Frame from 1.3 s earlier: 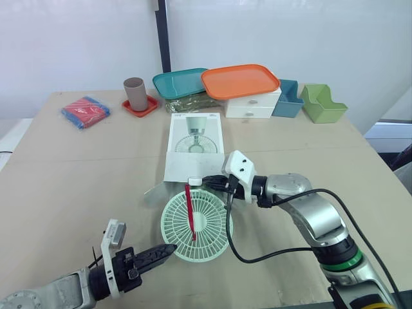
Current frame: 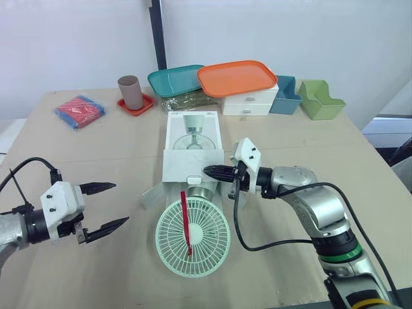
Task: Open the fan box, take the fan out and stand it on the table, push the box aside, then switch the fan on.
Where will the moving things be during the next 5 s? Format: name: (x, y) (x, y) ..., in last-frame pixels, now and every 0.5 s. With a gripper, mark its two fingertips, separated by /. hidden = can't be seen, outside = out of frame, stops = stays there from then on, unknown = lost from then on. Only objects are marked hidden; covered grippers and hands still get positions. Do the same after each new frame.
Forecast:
mint green desk fan: (195, 227) (196, 227) (196, 227) (197, 227) (199, 225) (195, 219) (186, 201) (171, 181) (152, 174) (134, 166) (111, 168)
white cardboard fan box: (193, 160) (194, 160) (195, 160) (196, 160) (196, 160) (195, 160) (190, 160) (185, 159) (183, 158) (182, 157) (179, 155)
left gripper: (117, 185)/(129, 218) (139, 199)/(145, 226) (162, 213)/(161, 235) (180, 225)/(174, 241) (184, 232)/(178, 241) (180, 227)/(174, 240) (169, 202)/(171, 225) (147, 180)/(163, 200) (122, 175)/(144, 187) (97, 171)/(126, 174) (68, 171)/(99, 173)
right gripper: (203, 169)/(204, 171) (218, 173)/(219, 189) (232, 178)/(233, 206) (244, 180)/(244, 220) (242, 178)/(241, 217) (240, 176)/(239, 213) (235, 176)/(234, 213) (227, 177)/(225, 214) (221, 176)/(219, 213) (214, 174)/(212, 211) (210, 171)/(208, 207)

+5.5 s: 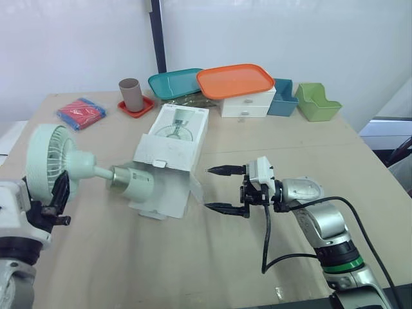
mint green desk fan: (82, 169) (52, 152) (55, 145) (73, 147) (77, 147) (76, 146) (75, 144) (75, 142) (75, 142) (75, 142) (72, 143)
left gripper: (34, 170)/(66, 171) (10, 153)/(35, 152) (16, 146)/(44, 144) (38, 146)/(67, 144) (44, 146)/(72, 142) (37, 142)/(69, 141) (27, 136)/(67, 140) (21, 131)/(68, 140) (76, 126)/(118, 147) (131, 198)/(151, 221) (136, 189)/(154, 214)
right gripper: (207, 170)/(204, 205) (208, 169)/(205, 204) (208, 169)/(205, 203) (209, 169)/(205, 203) (211, 171)/(206, 204) (212, 172)/(207, 205) (212, 172)/(207, 205) (212, 172)/(207, 205) (211, 169)/(205, 202) (201, 165)/(186, 192) (200, 160)/(177, 178)

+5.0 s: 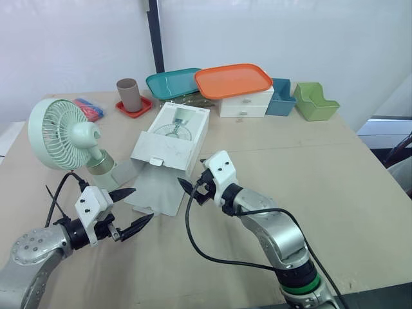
mint green desk fan: (72, 143) (70, 144) (70, 144) (70, 144) (82, 139) (86, 138) stops
white cardboard fan box: (171, 151) (169, 151) (167, 149) (171, 154) (215, 153) (228, 153) (236, 154) (275, 155) (310, 153) stops
left gripper: (136, 189)/(154, 214) (141, 193)/(158, 218) (142, 190)/(160, 214) (144, 187)/(164, 209) (148, 182)/(167, 205) (151, 181)/(170, 203) (154, 180)/(172, 202) (154, 180)/(172, 203) (155, 177)/(173, 200) (157, 176)/(175, 199) (153, 176)/(173, 196)
right gripper: (200, 160)/(177, 178) (199, 162)/(180, 175) (183, 171)/(178, 175) (202, 166)/(198, 169) (247, 167)/(243, 169) (260, 166)/(257, 167) (270, 165)/(267, 166) (312, 167)/(309, 168) (343, 174)/(339, 175) (355, 172)/(333, 176) (313, 168)/(289, 185)

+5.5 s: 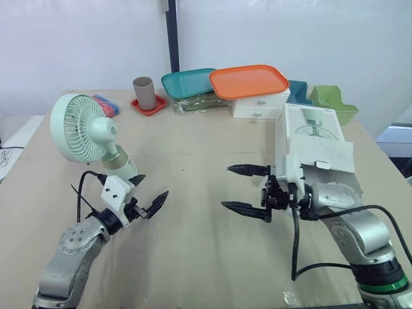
mint green desk fan: (89, 136) (87, 137) (87, 137) (85, 137) (84, 137) (84, 137) (85, 136) (86, 135) (116, 138) (154, 142) (177, 144)
left gripper: (146, 174)/(169, 191) (111, 180)/(142, 186) (63, 184)/(102, 182) (57, 169)/(94, 172) (58, 160)/(90, 161) (59, 150)/(86, 150) (60, 148)/(86, 147) (62, 147)/(87, 147) (91, 147)/(115, 149) (128, 148)/(150, 152) (151, 149)/(172, 153)
right gripper: (227, 168)/(221, 203) (214, 168)/(211, 201) (207, 171)/(207, 204) (206, 157)/(202, 185) (208, 154)/(201, 181) (210, 150)/(200, 177) (209, 150)/(199, 177) (209, 151)/(198, 178) (203, 151)/(192, 178) (196, 153)/(184, 177) (192, 153)/(181, 175)

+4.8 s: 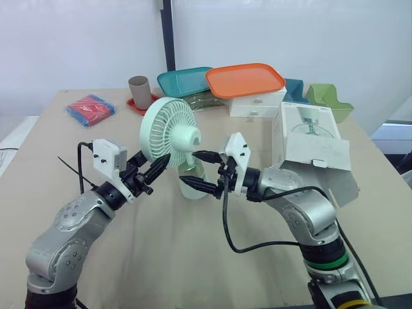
mint green desk fan: (176, 144) (179, 145) (181, 146) (183, 146) (183, 146) (185, 151) (188, 170) (192, 195) (190, 194) stops
left gripper: (150, 149)/(171, 153) (153, 149)/(173, 154) (156, 149)/(176, 155) (158, 149)/(178, 155) (156, 150)/(178, 160) (146, 166)/(167, 184) (141, 193)/(154, 213) (162, 205)/(167, 216) (182, 205)/(182, 208) (189, 212)/(190, 214) (191, 212)/(192, 215)
right gripper: (192, 153)/(179, 177) (193, 153)/(183, 171) (194, 153)/(187, 165) (195, 153)/(191, 160) (195, 154)/(190, 160) (197, 158)/(192, 166) (200, 173)/(197, 184) (201, 192)/(199, 206) (200, 191)/(198, 205) stops

